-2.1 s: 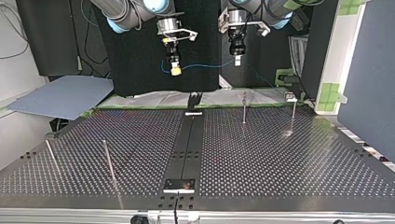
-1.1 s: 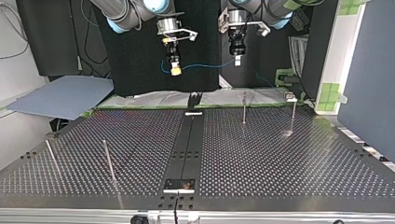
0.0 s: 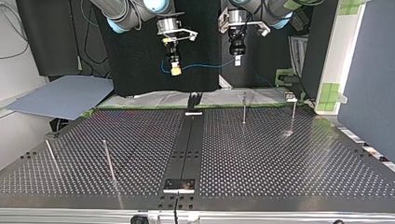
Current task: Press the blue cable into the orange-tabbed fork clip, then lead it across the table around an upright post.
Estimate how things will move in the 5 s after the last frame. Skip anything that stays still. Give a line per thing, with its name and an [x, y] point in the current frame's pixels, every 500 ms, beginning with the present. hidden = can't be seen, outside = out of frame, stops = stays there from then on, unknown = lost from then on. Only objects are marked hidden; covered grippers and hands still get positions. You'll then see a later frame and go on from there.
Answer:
blue cable: [221, 67] [221, 67] [221, 67] [221, 67] [221, 67] [222, 64] [222, 63] [221, 64] [220, 69] [222, 73] [226, 74]
robot's left gripper: [238, 65] [238, 65] [238, 65] [238, 65] [238, 65] [238, 65] [239, 62] [239, 61] [240, 70] [248, 67] [249, 68]
robot's right gripper: [177, 71] [177, 71] [177, 71] [176, 71] [177, 71] [178, 63] [178, 63] [178, 63] [171, 70] [177, 77] [186, 80]

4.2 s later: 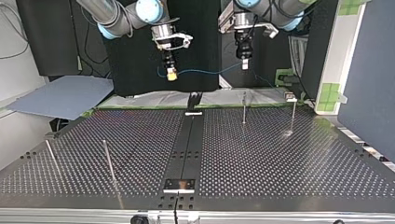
blue cable: [220, 72] [224, 73] [228, 74] [231, 75] [232, 79] [232, 85] [231, 88] [231, 90] [231, 91] [230, 94] [229, 97]
robot's left gripper: [245, 68] [249, 68] [250, 70] [255, 72] [253, 78] [254, 84] [256, 90] [258, 95] [259, 99] [259, 102] [260, 105]
robot's right gripper: [173, 76] [179, 79] [189, 81] [196, 84] [195, 83] [197, 90] [193, 94] [193, 94] [193, 95] [190, 97] [187, 101]

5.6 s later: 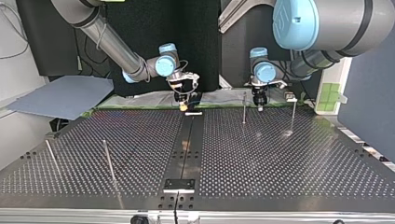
robot's left gripper: [261, 110] [260, 107] [256, 96] [255, 91] [253, 93] [254, 88] [252, 87] [249, 90] stops

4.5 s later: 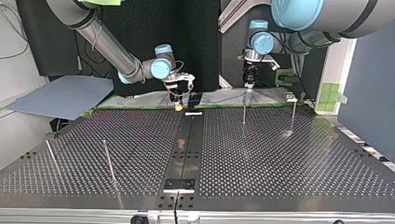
blue cable: [224, 100] [224, 100] [224, 100] [224, 100] [224, 100] [225, 100] [225, 102] [225, 103] [224, 103] [224, 106] [225, 112]
robot's left gripper: [248, 89] [248, 88] [243, 88] [239, 94] [235, 98] [234, 104] [232, 106] [233, 106] [232, 105] [231, 107] [232, 114]
robot's right gripper: [179, 106] [179, 106] [179, 106] [179, 106] [180, 105] [180, 105] [180, 105] [179, 105] [179, 105] [178, 112] [177, 122]

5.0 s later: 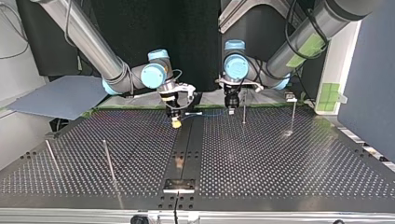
blue cable: [225, 112] [225, 120] [223, 133] [217, 147] [205, 154] [191, 156] [177, 157] [167, 152] [159, 146] [155, 143] [158, 140]
robot's left gripper: [232, 114] [232, 123] [232, 138] [224, 154] [211, 166] [188, 168] [165, 173] [145, 166] [136, 158] [128, 156] [129, 160]
robot's right gripper: [177, 122] [174, 131] [165, 142] [143, 151] [124, 153] [102, 156] [73, 158] [53, 161] [55, 162] stops

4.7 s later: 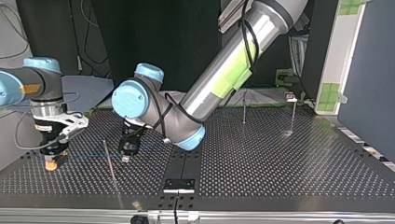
blue cable: [154, 142] [160, 139] [165, 135] [164, 136] [161, 140] [157, 145] [153, 150] [151, 152] [151, 148] [152, 144] [152, 144]
robot's left gripper: [125, 161] [133, 155] [141, 150] [140, 150] [143, 151] [146, 152] [148, 153] [149, 153] [154, 147] [158, 145] [158, 145]
robot's right gripper: [56, 162] [55, 158] [75, 147] [86, 135] [96, 118] [98, 111] [84, 107] [93, 100] [96, 97] stops

